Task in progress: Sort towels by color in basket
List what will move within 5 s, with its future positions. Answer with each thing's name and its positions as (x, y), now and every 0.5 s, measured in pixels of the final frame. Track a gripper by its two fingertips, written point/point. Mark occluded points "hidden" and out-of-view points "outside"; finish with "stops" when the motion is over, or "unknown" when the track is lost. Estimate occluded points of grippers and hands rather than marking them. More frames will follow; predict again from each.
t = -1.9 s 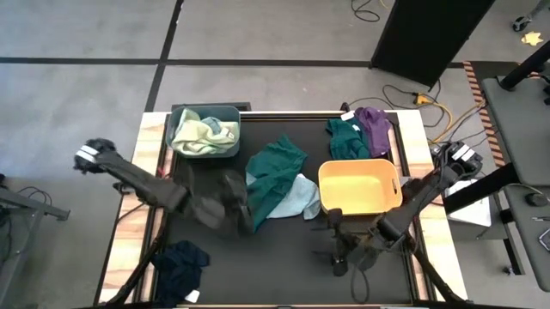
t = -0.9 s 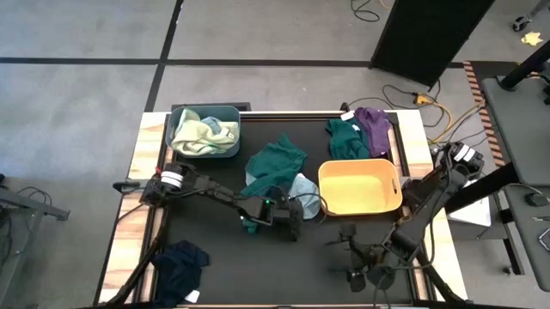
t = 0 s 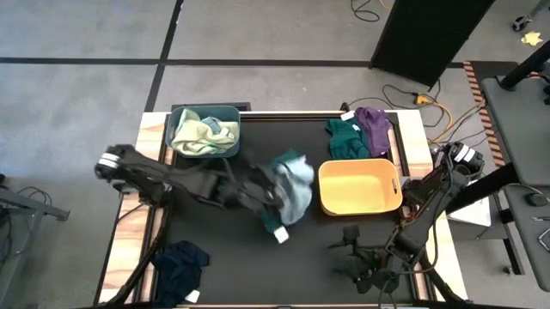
light blue towel: (290, 189) (258, 148) (222, 116) (213, 110) (210, 125) (208, 133) stops
dark green towel: (274, 192) (263, 194) stops
left gripper: (282, 184)/(280, 179) (250, 139)/(248, 135) (219, 103)/(217, 99) (212, 100)/(208, 96) (215, 124)/(211, 120) (218, 136)/(213, 130) (219, 138)/(214, 133) (207, 128)/(202, 124) (204, 131)/(199, 127) (208, 135)/(204, 130) (214, 142)/(209, 135)
right gripper: (333, 270)/(327, 247) (333, 270)/(327, 248) (324, 260)/(321, 237) (316, 247)/(315, 225) (312, 236)/(311, 215) (309, 231)/(309, 211) (309, 230)/(309, 210) (308, 230)/(308, 209) (305, 227)/(304, 204) stops

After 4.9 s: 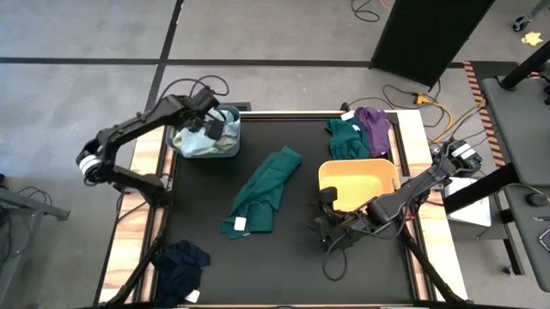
dark green towel: (261, 194) (261, 194) (259, 199) (257, 203) (267, 214) (280, 221) (299, 209) (319, 193) (335, 187) (348, 189) (360, 191)
left gripper: (205, 129)/(200, 124) (249, 197)/(246, 177) (249, 209)/(247, 197) (249, 222)/(247, 217) (258, 230)/(257, 225) (272, 228)/(271, 224) (260, 228)/(258, 217) (242, 228)/(239, 209) (227, 237)/(227, 216) (212, 251)/(219, 232) (198, 264)/(211, 249)
right gripper: (307, 227)/(306, 204) (307, 227)/(306, 204) (315, 247)/(309, 223) (322, 267)/(311, 242) (311, 261)/(305, 233) (293, 243)/(291, 216) (307, 221)/(306, 202) (329, 197)/(329, 188) (340, 188)/(340, 183) (344, 188)/(343, 183) (348, 189)/(346, 183)

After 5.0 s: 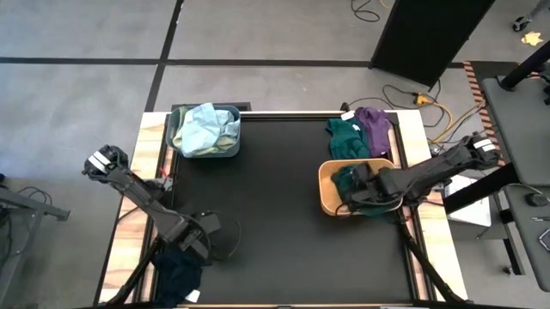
navy towel: (180, 271) (180, 272) (182, 272) (202, 265) (232, 257) (263, 248) (277, 239) (304, 218) (352, 182) (346, 193) (346, 192)
left gripper: (198, 264)/(211, 249) (185, 271)/(196, 260) (177, 276)/(185, 270) (201, 267)/(203, 262) (229, 257)/(230, 252) (252, 250)/(251, 243) (243, 254)/(245, 237) (233, 257)/(237, 232) (229, 255)/(233, 230) (236, 247)/(237, 225) (237, 237)/(236, 215)
right gripper: (348, 189)/(346, 183) (342, 191)/(341, 183) (333, 194)/(333, 183) (309, 223)/(311, 204) (286, 242)/(287, 225) (269, 249)/(270, 237) (280, 242)/(280, 234) (302, 223)/(302, 218) (343, 188)/(343, 183) (337, 195)/(338, 187) (333, 198)/(336, 180)

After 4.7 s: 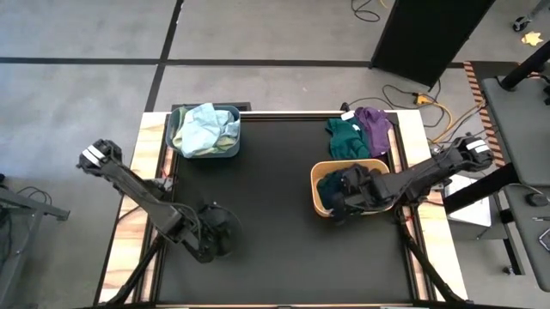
dark green towel: (347, 139) (347, 139) (347, 139) (347, 139) (347, 139) (346, 138) (343, 130) (364, 184) (358, 191) stops
left gripper: (235, 241)/(234, 219) (238, 233)/(237, 212) (246, 206)/(244, 184) (241, 199)/(239, 175) (243, 188)/(240, 167) (241, 173)/(238, 158) (229, 159)/(226, 144) (223, 152)/(221, 141) (243, 160)/(239, 146) (243, 158)/(237, 143) (242, 155)/(236, 141)
right gripper: (336, 197)/(338, 185) (331, 198)/(335, 178) (339, 145)/(344, 127) (338, 142)/(349, 127) (343, 140)/(347, 133) (342, 132)/(345, 128) (345, 118)/(347, 112) (363, 169)/(361, 164) (342, 185)/(340, 175) (347, 169)/(349, 156) (351, 152)/(357, 136)

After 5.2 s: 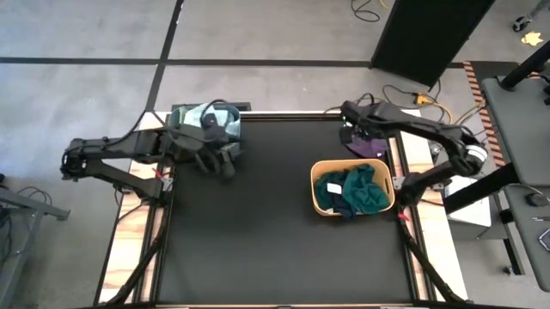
purple towel: (366, 135) (364, 136) (359, 133) (352, 164) (345, 184) (340, 186) (341, 188) (344, 192) stops
left gripper: (242, 154)/(235, 140) (252, 162)/(248, 146) (256, 171)/(252, 154) (269, 176)/(265, 157) (273, 174)/(271, 156) (252, 163)/(253, 148) (226, 161)/(229, 145) (212, 167)/(216, 152) (203, 170)/(206, 158) (206, 176)/(209, 165) (213, 192)/(215, 181)
right gripper: (353, 145)/(360, 129) (356, 139)/(360, 132) (352, 133)/(354, 129) (348, 168)/(349, 163) (339, 190)/(339, 185) (328, 194)/(328, 185) (322, 193)/(324, 180) (320, 188)/(322, 175) (321, 187)/(321, 174) (318, 187)/(318, 174) (314, 191)/(313, 178)

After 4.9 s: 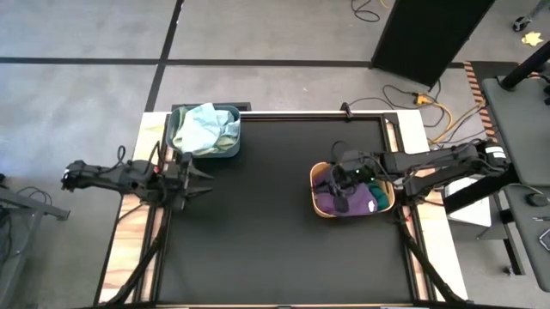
left gripper: (213, 190)/(215, 179) (214, 202)/(217, 190) (216, 204)/(218, 192) (217, 206)/(219, 194) (218, 208)/(220, 197) stops
right gripper: (313, 190)/(313, 178) (317, 197)/(315, 181) (329, 195)/(328, 187) (333, 195)/(333, 192) (337, 195)/(337, 192) (337, 192)/(337, 190) (336, 193)/(336, 191) (336, 195)/(336, 192) (344, 178)/(343, 174) (354, 159)/(353, 155) (370, 142)/(370, 137)

